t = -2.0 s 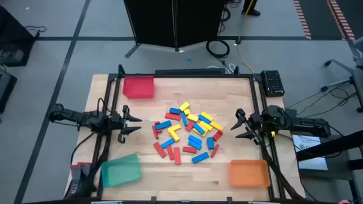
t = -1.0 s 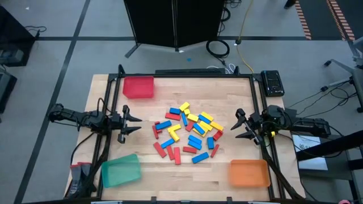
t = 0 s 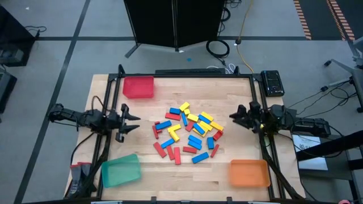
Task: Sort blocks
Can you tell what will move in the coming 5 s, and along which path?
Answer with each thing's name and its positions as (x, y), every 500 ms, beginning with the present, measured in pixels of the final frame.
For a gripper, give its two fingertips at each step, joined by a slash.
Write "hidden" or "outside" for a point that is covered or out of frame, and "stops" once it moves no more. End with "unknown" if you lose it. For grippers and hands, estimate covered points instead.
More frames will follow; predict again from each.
robot's left gripper: (141, 120)/(140, 126) (133, 109)/(131, 115) (120, 90)/(118, 94) (147, 77)/(151, 82) (170, 86)/(171, 91) (168, 111)/(168, 116) (173, 109)/(173, 114) (173, 102)/(173, 112) (174, 104)/(173, 114) (174, 106)/(173, 113) (173, 105)/(174, 109)
robot's right gripper: (232, 120)/(229, 116) (231, 107)/(230, 104) (239, 102)/(237, 99) (236, 106)/(234, 102) (232, 111)/(230, 107) (230, 113)/(229, 108) (229, 114)/(228, 109) stops

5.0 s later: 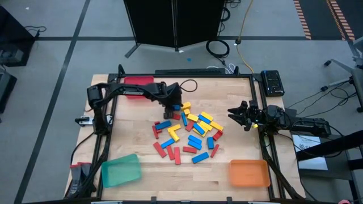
blue block: (174, 107) (162, 117) (142, 139) (128, 159) (125, 170) (128, 174) stops
robot's left gripper: (173, 105)/(174, 109) (161, 110)/(162, 114) (137, 138)/(140, 141) (124, 160)/(128, 163) (125, 171)/(129, 174) (123, 170)/(130, 176) (130, 151)/(139, 159) (154, 106)/(162, 116) (160, 106)/(164, 116) (163, 114)/(166, 125) (162, 119)/(165, 129)

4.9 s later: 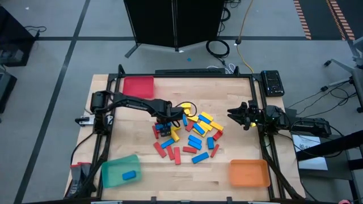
blue block: (163, 125) (163, 125) (163, 125) (163, 125) (163, 126) (162, 126) (165, 125) (170, 113) (142, 121) (129, 150) (121, 164)
robot's left gripper: (163, 118)/(165, 128) (163, 122)/(164, 127) (164, 123)/(164, 123) (165, 120)/(165, 126) (163, 119)/(163, 130) (160, 122)/(161, 130) (163, 123)/(164, 125) (167, 116)/(168, 118) (138, 127)/(140, 128) (124, 157)/(125, 159) (111, 168)/(113, 170)

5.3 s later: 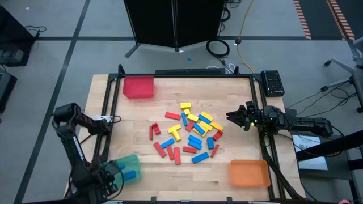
blue block: (117, 169) (122, 168) (125, 166) stops
robot's left gripper: (112, 172)/(113, 174) (123, 168)/(124, 170) (126, 163)/(128, 171) (126, 159)/(130, 168) (147, 127)/(153, 133) (163, 124)/(169, 132) (166, 127)/(170, 136) (168, 133)/(172, 142) (168, 132)/(172, 143) (166, 134)/(171, 145) (167, 138)/(170, 144)

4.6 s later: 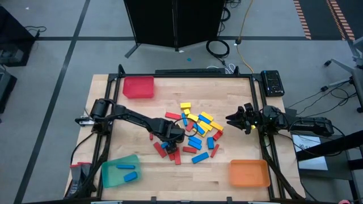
blue block: (167, 143) (167, 143) (169, 140) hidden (155, 128) (137, 142) (114, 157) (114, 166) hidden hidden hidden
robot's left gripper: (166, 135)/(171, 145) (168, 139)/(170, 143) (170, 138)/(172, 142) (177, 125)/(178, 129) (161, 119)/(164, 123) (142, 141)/(144, 144) (113, 156)/(116, 159) (113, 166)/(116, 169) (121, 167)/(123, 170) (123, 171)/(124, 175) (122, 169)/(125, 176)

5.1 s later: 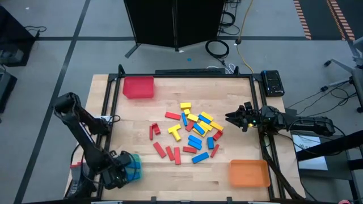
blue block: (184, 119) (184, 119) (184, 119) (184, 119) (184, 119) (184, 119) hidden hidden hidden hidden (155, 134)
robot's left gripper: (122, 168)/(126, 175) (126, 160)/(130, 166) (143, 127)/(147, 133) (172, 107)/(176, 114) (178, 105)/(183, 112) (183, 113)/(190, 116) (180, 116)/(188, 119) (181, 120)/(188, 122) (185, 119)/(187, 119) (182, 116)/(183, 117) (159, 130)/(161, 131)

